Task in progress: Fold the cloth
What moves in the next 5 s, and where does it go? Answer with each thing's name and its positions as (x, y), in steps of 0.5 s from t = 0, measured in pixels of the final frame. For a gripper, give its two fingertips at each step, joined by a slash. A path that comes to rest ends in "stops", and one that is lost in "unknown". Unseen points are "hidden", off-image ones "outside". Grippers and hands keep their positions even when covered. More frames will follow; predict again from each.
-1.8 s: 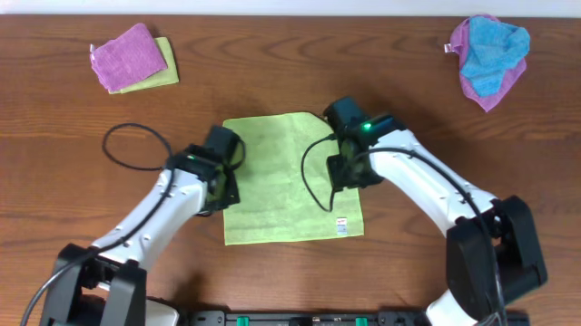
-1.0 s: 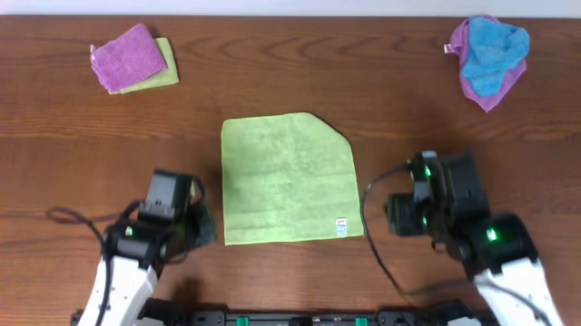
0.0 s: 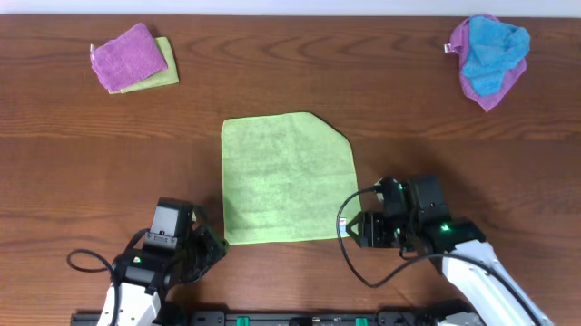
green cloth with white label: (290, 179) (290, 179) (290, 179) (289, 179) (289, 179) (289, 179) (288, 180) (286, 180) (285, 180) (285, 173) (285, 158)
robot's left gripper: (220, 251)/(229, 243) (216, 250)/(228, 237) (231, 237)/(243, 226) (235, 242)/(246, 232) (232, 240)/(245, 231) (231, 238)/(240, 231) (231, 235)/(232, 235) (232, 235)/(232, 235) (232, 234)/(232, 233) (234, 216)/(235, 216) (226, 167)/(227, 167)
robot's right gripper: (347, 229)/(369, 229) (359, 222)/(379, 224) (354, 226)/(373, 227) (354, 227)/(371, 230) (355, 226)/(370, 228) (355, 225)/(367, 227) (358, 230)/(358, 230) (351, 233)/(361, 236) (344, 232)/(349, 234) (345, 221)/(345, 221) (342, 171)/(342, 171)

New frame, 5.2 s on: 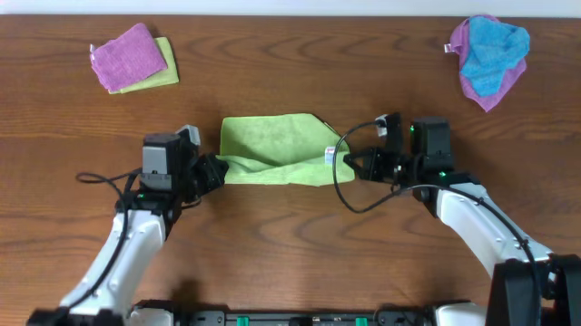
green cloth with white label: (285, 151) (284, 145) (277, 138) stops
robot's left gripper: (227, 164)/(228, 164) (231, 141)/(232, 141) (219, 118)/(220, 117) (222, 110)/(223, 109) (225, 126)/(225, 126) (216, 136)/(229, 130) (209, 138)/(225, 130) (230, 116)/(231, 116) (227, 128)/(228, 128) (234, 135)/(235, 135) (234, 135)/(235, 135)
robot's right gripper: (345, 157)/(345, 157) (347, 142)/(347, 142) (333, 117)/(333, 117) (336, 110)/(336, 110) (337, 130)/(337, 130) (331, 129)/(345, 136) (332, 127)/(347, 135) (355, 131)/(369, 137) (362, 135)/(380, 141) (363, 136)/(380, 141) (354, 135)/(379, 142)

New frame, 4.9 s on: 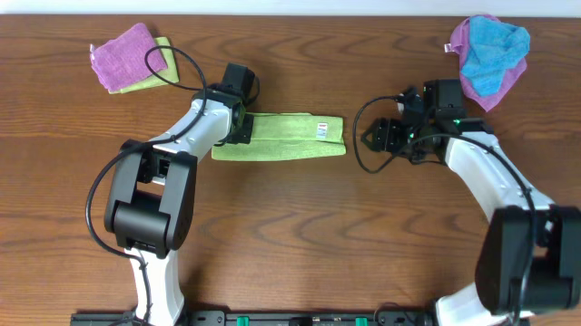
green cloth with white label: (278, 138) (278, 138) (277, 136) (276, 133) (270, 131) (259, 133) (257, 133) (255, 133) (251, 133) (247, 133) (245, 134)
robot's left gripper: (234, 135)/(235, 135) (234, 135)/(235, 135) (234, 135)/(235, 135) (234, 135)/(235, 135) (235, 135)/(235, 135) (235, 135)/(236, 135) (239, 120)/(240, 120) (207, 89)/(208, 88) (172, 87)/(173, 87) stops
robot's right gripper: (361, 136)/(386, 143) (338, 136)/(355, 144) (315, 135)/(329, 142) (326, 130)/(326, 130) (314, 113)/(314, 113) (282, 124)/(282, 124) (281, 115)/(281, 115) (279, 120)/(279, 120) (262, 126)/(262, 126) (246, 123)/(246, 123) (237, 133)/(237, 133)

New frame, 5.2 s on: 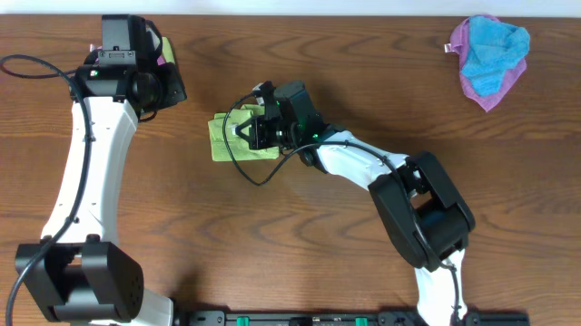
robot's left gripper: (173, 87)/(174, 87) (173, 87)/(174, 86) (172, 82)/(173, 82) (156, 92)/(157, 91) (209, 122)/(210, 122) (230, 135)/(231, 135) (233, 121)/(233, 121) (232, 130)/(233, 130) (212, 106)/(223, 106) (190, 137)/(210, 128) (191, 148)/(215, 134)
robot's right gripper: (237, 130)/(237, 130) (234, 136)/(234, 136) (206, 133)/(231, 126) (250, 103)/(270, 103) (311, 95)/(347, 93) (364, 96)/(411, 84) (424, 153)/(485, 138) (427, 210)/(485, 203) stops

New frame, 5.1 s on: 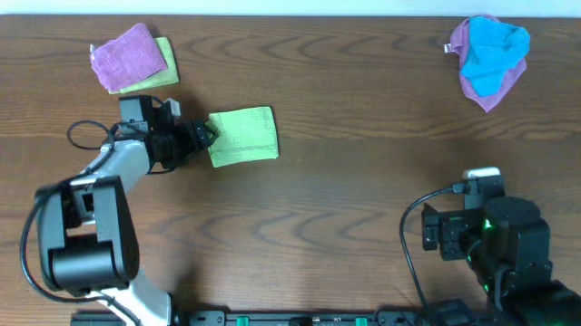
green cloth with white label: (242, 136) (257, 137) (272, 139) (262, 114) (217, 66) (157, 37) (149, 42) (148, 47) (139, 49) (135, 53) (134, 53)
robot's left gripper: (194, 149)/(217, 134) (214, 136)/(230, 120) (253, 142)/(254, 141) (248, 122)/(249, 121) (209, 38)/(209, 38) (143, 20)/(144, 20) (146, 33)/(147, 33) (126, 34)/(126, 34) (113, 36)/(114, 36) (81, 49)/(109, 46) (60, 47)/(90, 42)
robot's right gripper: (425, 206)/(484, 199) (424, 206)/(482, 199) (424, 205)/(482, 198) (424, 205)/(482, 198) (423, 205)/(481, 198) (418, 201)/(474, 195) (417, 199)/(473, 195) (417, 198)/(473, 195) (417, 197)/(473, 196) stops

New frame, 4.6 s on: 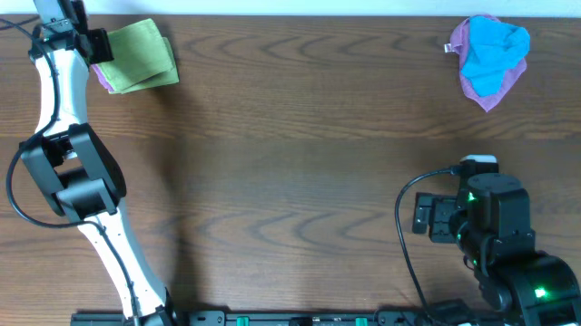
robot's left gripper: (71, 49)/(102, 45) (75, 38)/(90, 36) (103, 37)/(104, 37) (112, 56)/(113, 56) (114, 56)/(115, 56) (136, 25)/(137, 25) (109, 31)/(110, 31) (96, 53)/(116, 47) (119, 54)/(133, 45) (119, 62)/(132, 53) (121, 75)/(133, 68)
robot's right gripper: (418, 196)/(473, 198) (418, 193)/(473, 196) (419, 192)/(475, 195) (421, 192)/(477, 196) (418, 190)/(473, 197) (417, 188)/(471, 193) (419, 188)/(475, 191) (419, 182)/(475, 185) (416, 177)/(471, 179) (413, 174)/(467, 177) (412, 174)/(466, 176)

